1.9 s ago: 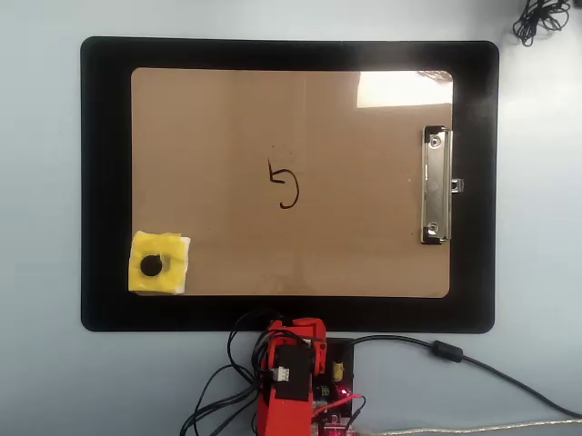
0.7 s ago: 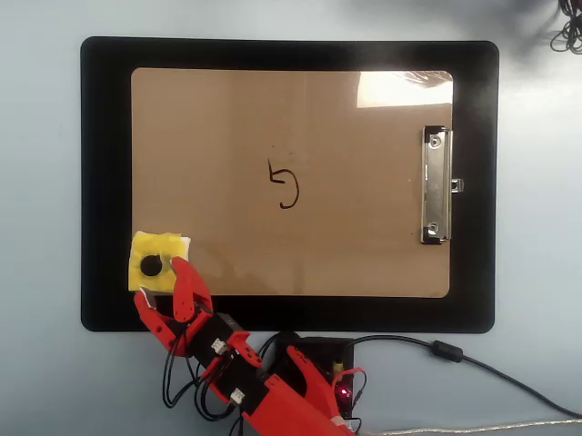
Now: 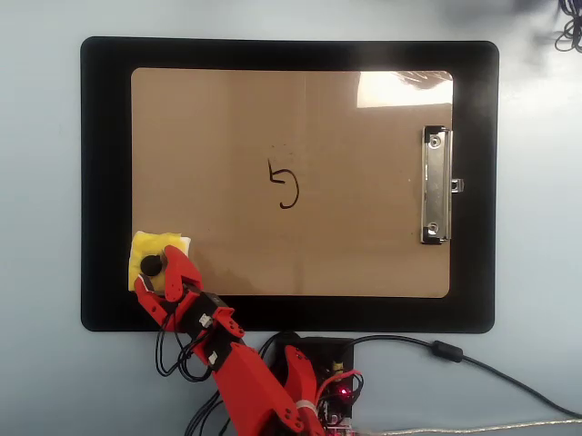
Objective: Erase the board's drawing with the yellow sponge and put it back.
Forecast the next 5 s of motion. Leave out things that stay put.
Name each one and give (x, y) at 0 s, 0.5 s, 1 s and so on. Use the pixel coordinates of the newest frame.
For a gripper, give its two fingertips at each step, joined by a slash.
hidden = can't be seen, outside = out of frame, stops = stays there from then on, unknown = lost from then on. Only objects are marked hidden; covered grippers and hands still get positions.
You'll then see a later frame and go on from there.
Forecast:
yellow sponge with black knob: (159, 263) (159, 263) (172, 262) (275, 229) (296, 219) (292, 187) (285, 227) (280, 198) (278, 223) (281, 236) (294, 228)
red robot gripper: (139, 277)/(166, 247) (137, 269)/(156, 245) (152, 264)/(173, 244) (258, 217)/(286, 214) (281, 205)/(307, 204) (278, 172)/(304, 171) (272, 213)/(297, 211) (268, 183)/(293, 181) (267, 204)/(287, 203) (272, 213)/(289, 213) (286, 205)/(303, 206)

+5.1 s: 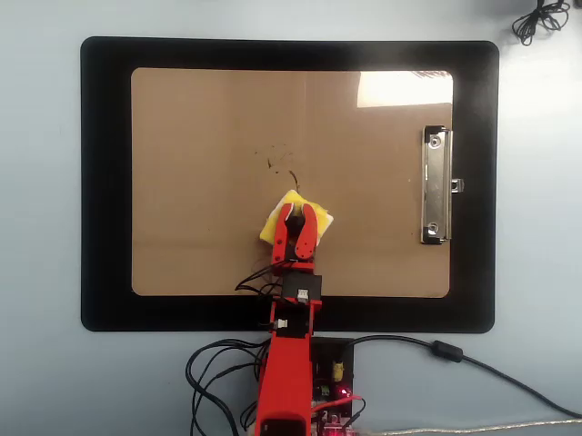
yellow sponge with black knob: (296, 226) (303, 194) (306, 192) (281, 230) (263, 140) (279, 200) (283, 218) (288, 237) (292, 227) (296, 217) (279, 219)
red robot gripper: (289, 203)/(306, 204) (297, 172)/(313, 173) (298, 169)/(315, 170) (271, 210)/(287, 208) (252, 118)/(268, 116) (269, 179)/(285, 178) (274, 197)/(291, 197) (280, 215)/(296, 215) (285, 205)/(301, 206) (290, 194)/(306, 196) (270, 197)/(286, 196)

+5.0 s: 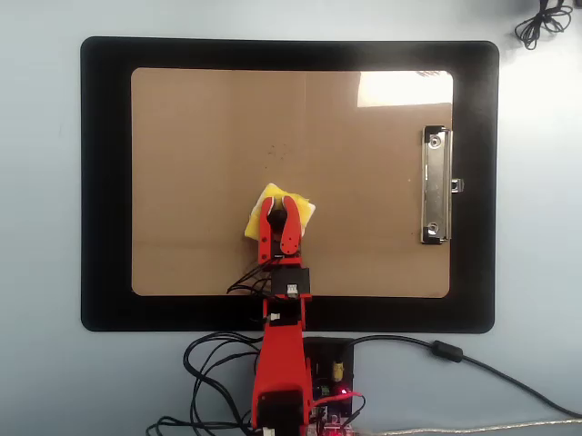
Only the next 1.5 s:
yellow sponge with black knob: (279, 219) (248, 213) (185, 247) (162, 255)
red robot gripper: (270, 197)/(286, 196) (235, 193)/(251, 190) (164, 231)/(178, 222) (128, 252)/(155, 231)

